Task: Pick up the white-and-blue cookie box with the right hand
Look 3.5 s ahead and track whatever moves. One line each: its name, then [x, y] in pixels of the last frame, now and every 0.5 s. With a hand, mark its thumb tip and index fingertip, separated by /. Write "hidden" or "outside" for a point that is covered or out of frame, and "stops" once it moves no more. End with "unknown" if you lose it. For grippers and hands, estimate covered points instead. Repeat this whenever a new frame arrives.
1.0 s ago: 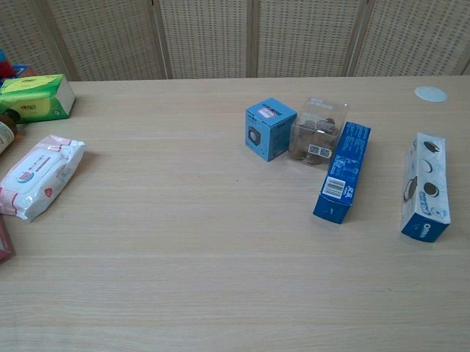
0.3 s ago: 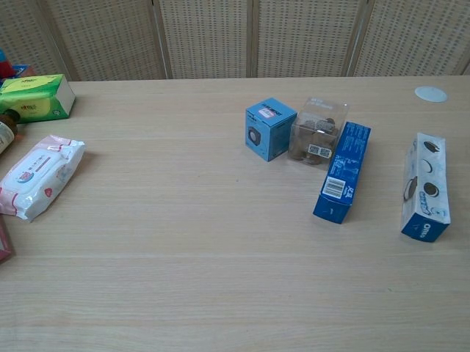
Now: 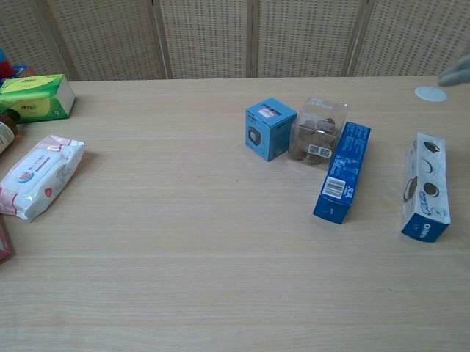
white-and-blue Oreo cookie box: [425, 188] [425, 188] [425, 188] [446, 196] [460, 192] [462, 166] [452, 119] [439, 75]
five-fingered robot hand: [469, 121]/[439, 83] [469, 176]/[406, 147] [469, 191]/[399, 177] [469, 190]/[432, 206] [469, 183]/[449, 200] [469, 147]/[451, 168] [469, 84]/[448, 106] [469, 29]/[437, 51]

